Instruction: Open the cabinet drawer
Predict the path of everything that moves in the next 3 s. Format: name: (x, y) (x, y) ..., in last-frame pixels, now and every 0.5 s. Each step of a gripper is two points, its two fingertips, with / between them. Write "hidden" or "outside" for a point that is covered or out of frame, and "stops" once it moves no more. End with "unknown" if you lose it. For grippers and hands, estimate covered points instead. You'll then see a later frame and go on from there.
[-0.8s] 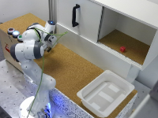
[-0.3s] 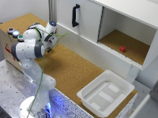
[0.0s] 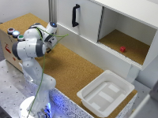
wooden cabinet drawer: (35, 44) (35, 44) (35, 44) (36, 44) (36, 44) (39, 46) (41, 47)
gripper: (48, 47)/(42, 42) (48, 47)/(42, 41) (47, 46)/(44, 42) (46, 45)/(45, 43) (47, 45)/(46, 44) (49, 47)/(48, 45) (52, 48)/(50, 47)

